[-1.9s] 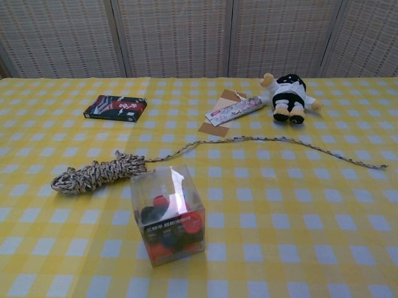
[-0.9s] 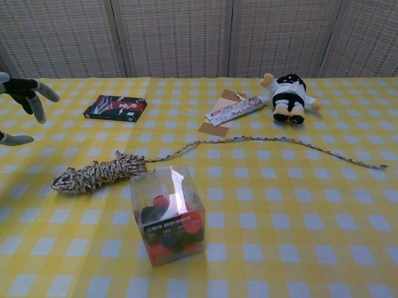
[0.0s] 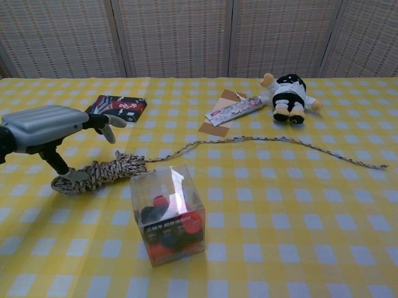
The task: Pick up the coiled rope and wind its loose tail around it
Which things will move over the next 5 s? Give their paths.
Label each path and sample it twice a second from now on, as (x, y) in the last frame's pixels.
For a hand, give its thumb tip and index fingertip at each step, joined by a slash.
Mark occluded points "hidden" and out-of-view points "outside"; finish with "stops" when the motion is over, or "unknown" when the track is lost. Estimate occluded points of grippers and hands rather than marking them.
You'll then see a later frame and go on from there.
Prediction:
coiled speckled rope: (113, 170) (113, 170) (107, 168) (104, 168) (103, 165) (97, 153) (87, 119) (78, 90) (76, 84) (76, 86) (74, 91)
left robot hand: (89, 177)/(126, 125) (95, 186)/(130, 136) (80, 178)/(105, 146) (77, 175)/(93, 154) (81, 174)/(87, 158) (80, 164)/(79, 148) (74, 133)/(68, 115) (68, 106)/(61, 83) (69, 100)/(60, 76) (70, 102)/(61, 77) (69, 108)/(62, 82)
right robot hand: outside outside outside outside outside outside outside (394, 81)/(371, 76) (340, 102)/(325, 99) (290, 125)/(283, 121) (272, 138)/(269, 131)

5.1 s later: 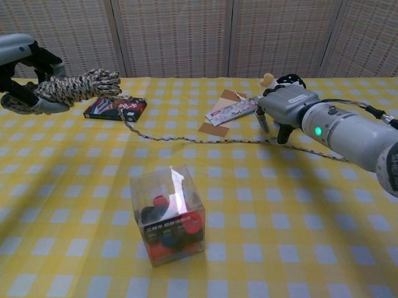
coiled speckled rope: (74, 92) (73, 97) (74, 101) (73, 98) (66, 89) (62, 67) (78, 47) (118, 55) (142, 55) (152, 36) (131, 14)
left robot hand: (69, 109)/(62, 83) (68, 113)/(60, 88) (70, 116)/(62, 91) (68, 114)/(60, 89) (62, 105)/(52, 80) (58, 82)/(43, 58) (77, 61)/(59, 39) (116, 69)/(100, 47) (143, 69)/(128, 44) (155, 54)/(137, 27) (148, 14)/(129, 3)
right robot hand: (269, 140)/(267, 132) (265, 143)/(263, 135) (267, 145)/(267, 140) (267, 145)/(268, 141) (265, 142)/(266, 139) (255, 125)/(255, 123) (217, 88)/(218, 84) (163, 34)/(164, 29) (155, 9)/(156, 5) (180, 9)/(179, 4) (214, 21)/(215, 17)

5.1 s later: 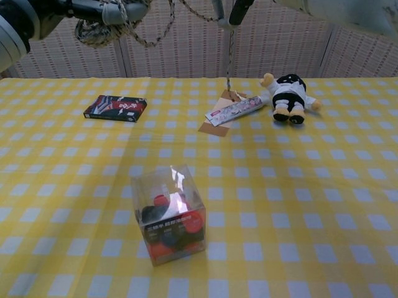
coiled speckled rope: (127, 11) (99, 2) (81, 2) (84, 13) (104, 43) (118, 62) (137, 64) (141, 44) (122, 20) (103, 11) (89, 6)
left robot hand: (147, 9)/(127, 0) (111, 1)/(95, 0) (95, 2)/(77, 0) (97, 17)/(77, 4) (103, 58)/(86, 32) (115, 78)/(103, 51) (131, 82)/(120, 52) (140, 65)/(124, 33) (130, 36)/(109, 9) (119, 19)/(97, 0) (104, 11)/(83, 0)
right robot hand: (219, 22)/(220, 19) (243, 63)/(243, 60) (242, 89)/(243, 86) (209, 84)/(210, 81) (156, 43)/(157, 39) (138, 16)/(139, 11) (145, 13)/(146, 8) (166, 20)/(167, 15) (188, 29)/(190, 25) (199, 49)/(200, 45) (202, 68)/(202, 64)

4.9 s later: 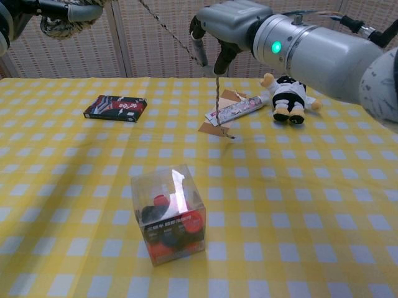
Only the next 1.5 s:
coiled speckled rope: (88, 6) (93, 7) (78, 6) (61, 6)
left robot hand: (103, 11)/(83, 0) (109, 17)/(88, 0) (94, 12)/(74, 0) (78, 11)/(59, 0)
right robot hand: (203, 69)/(204, 65) (195, 62)/(188, 53) (235, 53)/(226, 27) (351, 62)/(353, 22)

